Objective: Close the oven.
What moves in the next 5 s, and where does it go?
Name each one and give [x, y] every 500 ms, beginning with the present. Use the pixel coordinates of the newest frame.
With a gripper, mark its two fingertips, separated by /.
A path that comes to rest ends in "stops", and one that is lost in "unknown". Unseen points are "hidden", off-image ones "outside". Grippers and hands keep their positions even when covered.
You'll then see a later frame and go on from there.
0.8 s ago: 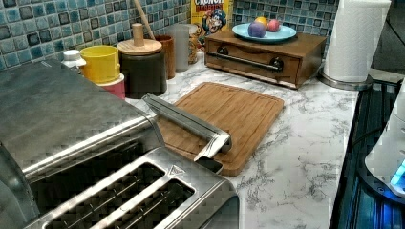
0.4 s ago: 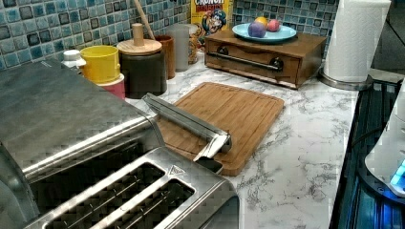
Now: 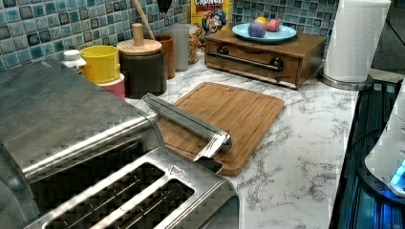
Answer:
black robot gripper: [162, 12]/[165, 13] [174, 39]/[177, 40] [186, 65]/[189, 67] [196, 90]/[200, 91] [197, 107]/[201, 109] [195, 117]/[199, 119] [187, 114]/[191, 116] [186, 114]/[190, 116] [186, 115]/[190, 117] [186, 116]/[190, 118] [184, 114]/[188, 116]

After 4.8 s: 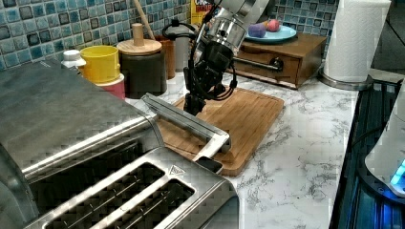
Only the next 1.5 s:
glass oven door with silver handle: [171, 132] [169, 128] [167, 124] [165, 121]
black robot gripper: [185, 116]/[189, 118] [182, 111]/[185, 113] [178, 105]/[182, 107] [174, 100]/[178, 102]

